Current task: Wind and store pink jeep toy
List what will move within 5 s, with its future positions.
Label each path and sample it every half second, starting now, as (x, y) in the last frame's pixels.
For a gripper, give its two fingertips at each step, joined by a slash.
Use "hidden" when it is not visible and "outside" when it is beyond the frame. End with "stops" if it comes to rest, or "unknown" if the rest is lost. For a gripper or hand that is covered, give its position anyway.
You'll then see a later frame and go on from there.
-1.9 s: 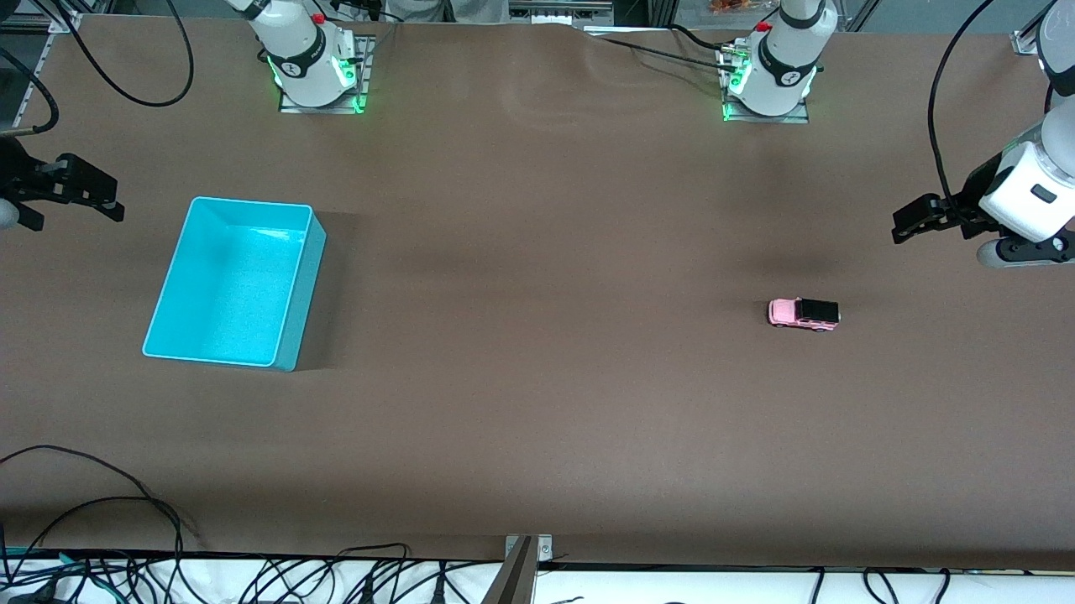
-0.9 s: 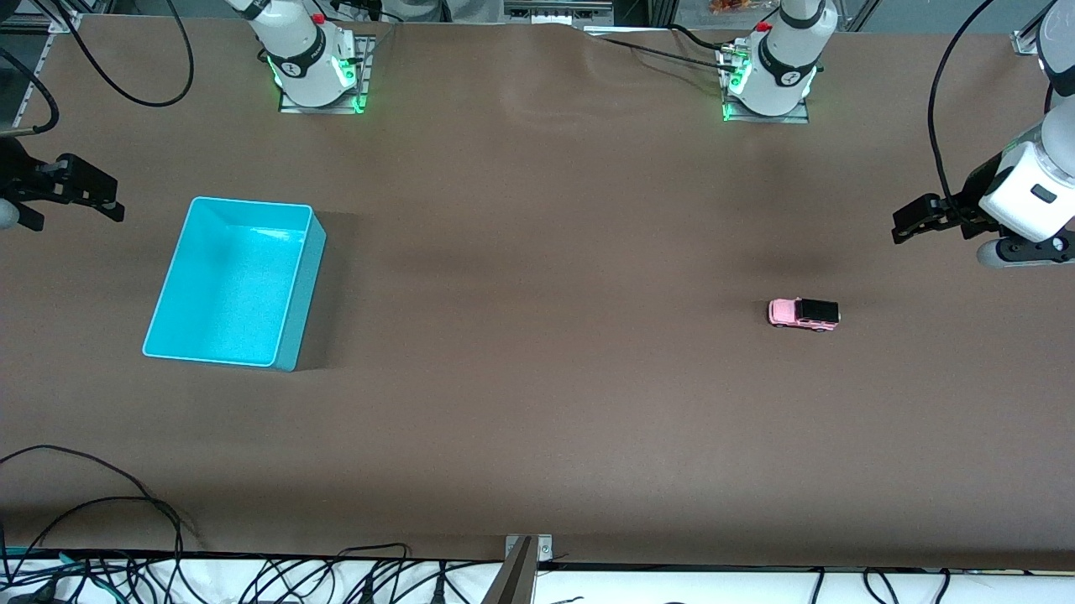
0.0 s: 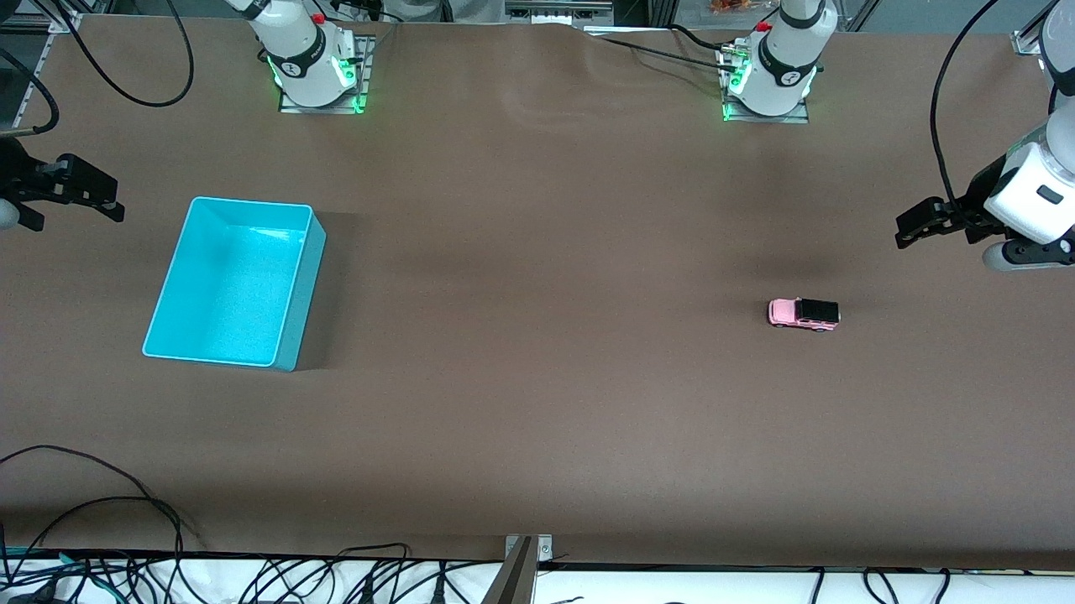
pink toy jeep: (805, 314) (805, 314) (805, 314) (805, 314) (805, 314) (805, 314) (793, 318) (778, 324) (743, 321) (728, 313) (722, 310)
robot's left gripper: (901, 242)/(966, 237) (886, 274)/(939, 250) (854, 316)/(882, 271) (843, 335)/(845, 287) (828, 334)/(825, 290) (822, 337)/(818, 294) (814, 327)/(811, 304) (810, 337)/(805, 314) (744, 328)/(740, 305) (728, 318)/(725, 295) (730, 319)/(727, 296)

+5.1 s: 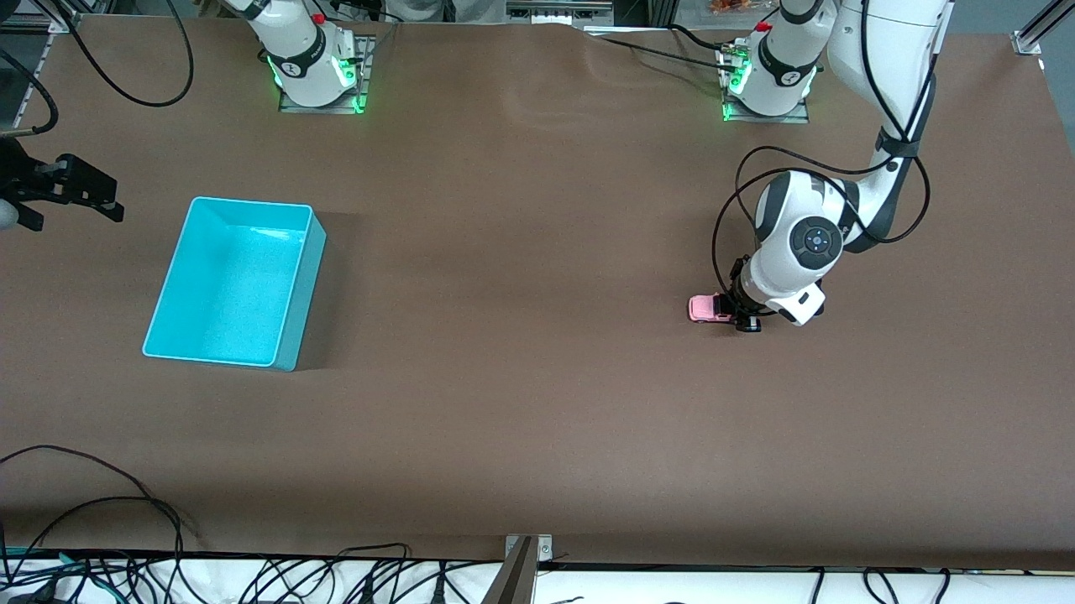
pink toy jeep: (724, 310) (759, 315) (821, 319) (815, 317) (808, 315) (784, 312) (671, 303) (520, 290) (388, 277) (345, 272) (343, 272)
robot's left gripper: (733, 320)/(730, 297) (770, 325)/(766, 302) (836, 330)/(833, 307) (871, 328)/(867, 305) (882, 336)/(877, 299) (925, 318)/(926, 273) (982, 316)/(1000, 270) (1011, 304)/(1065, 280) (978, 303)/(1045, 294) (951, 289)/(1016, 281) (944, 288)/(1008, 280)
robot's right gripper: (44, 224)/(117, 215) (46, 224)/(119, 215) (51, 228)/(124, 218) (70, 235)/(140, 222) (69, 233)/(138, 221) (60, 233)/(129, 221) (53, 232)/(122, 222) (53, 232)/(122, 222) (56, 232)/(124, 222) (58, 228)/(124, 221) (96, 238)/(156, 231)

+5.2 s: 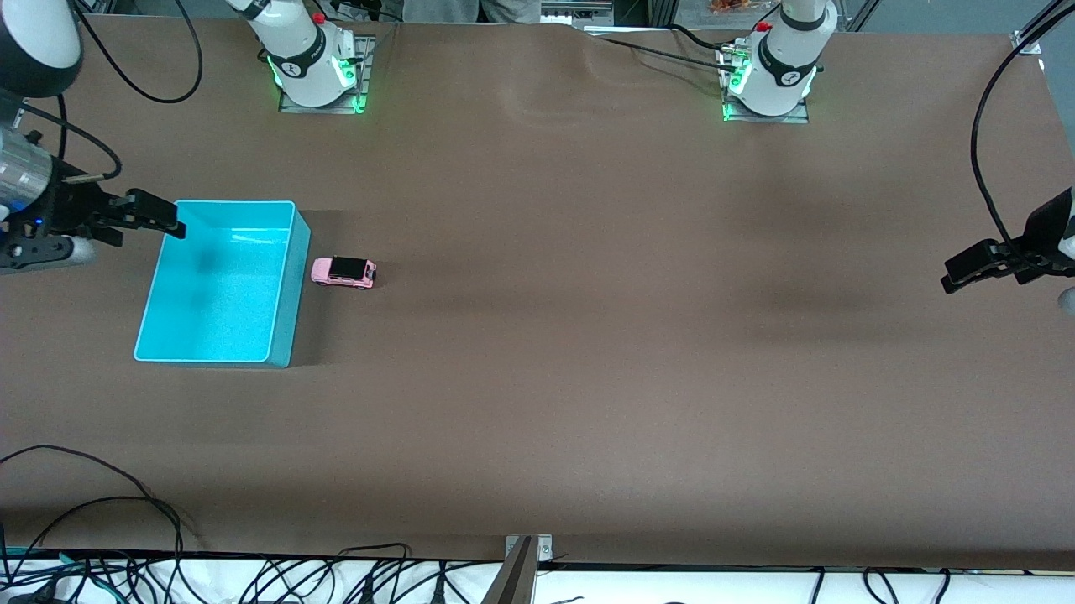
robot's right gripper: (124, 240)/(182, 233) (219, 252)/(271, 251) (260, 253)/(308, 251) (287, 254)/(332, 254) (311, 256)/(352, 267) (327, 249)/(358, 274) (339, 249)/(358, 283) (344, 255)/(359, 290) (347, 256)/(363, 291) (345, 261)/(359, 297) (343, 269)/(355, 303)

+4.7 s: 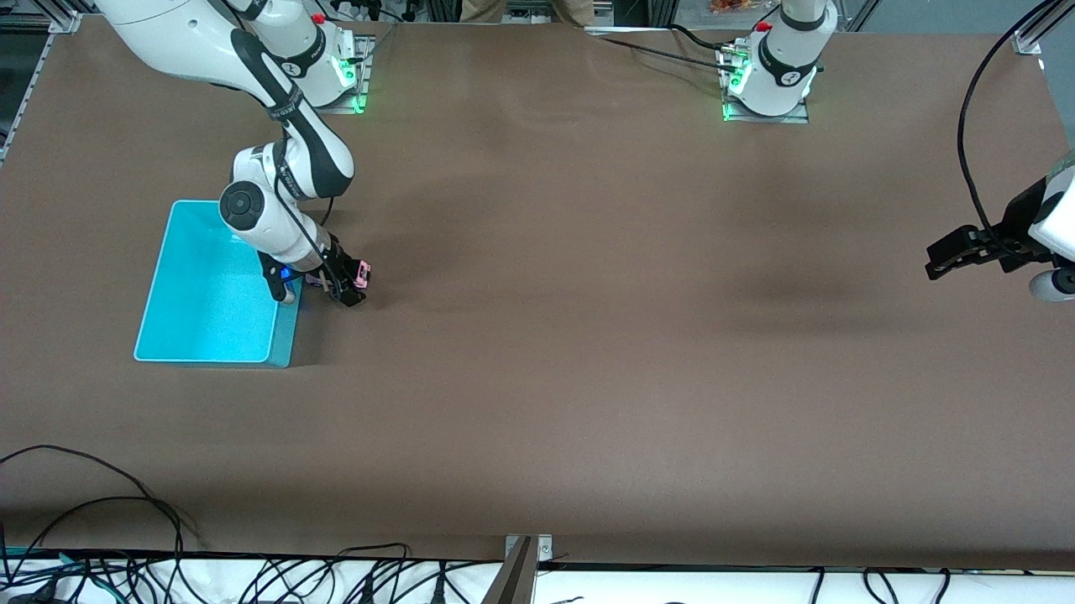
pink toy jeep: (339, 275) (333, 284) (333, 289) (321, 292) (309, 296) (282, 293) (247, 287) (221, 280) (221, 274) stops
robot's right gripper: (347, 263)/(360, 298) (332, 271)/(343, 306) (333, 281)/(340, 302) (327, 290)/(334, 311) (309, 291)/(319, 312) (275, 280)/(296, 295) (230, 279)/(254, 288) (213, 275)/(236, 283) (208, 272)/(231, 278) (218, 265)/(240, 271) (201, 266)/(240, 278)

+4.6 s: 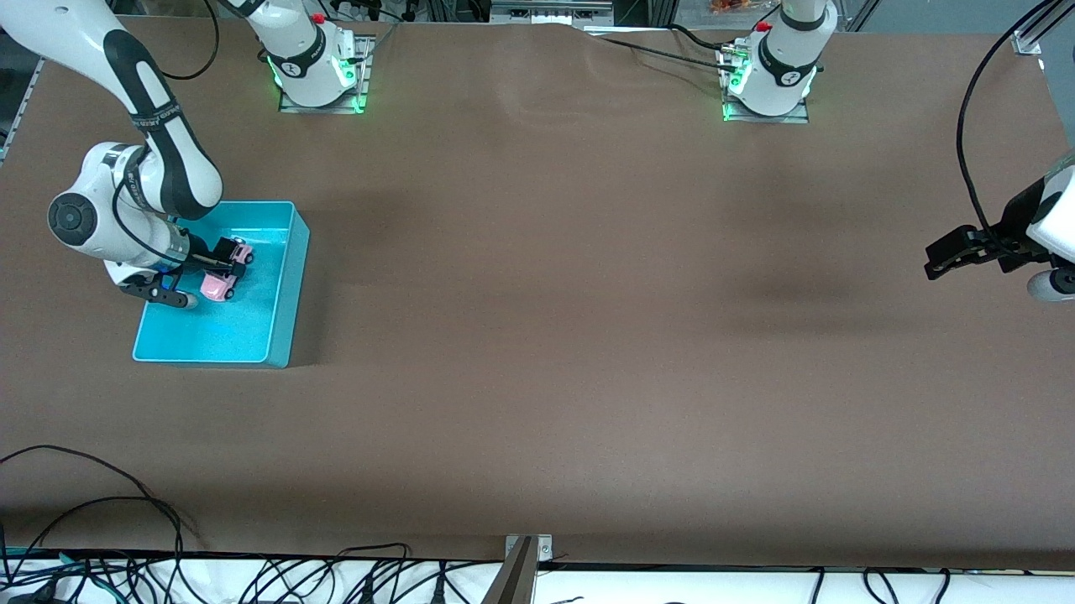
robot's right gripper: (217, 266)/(240, 272) (198, 267)/(237, 279) (189, 275)/(231, 287) (165, 279)/(212, 295) (129, 238)/(184, 255) (68, 183)/(134, 192) (4, 156)/(72, 160) (10, 164)/(82, 163) (32, 201)/(99, 199) stops

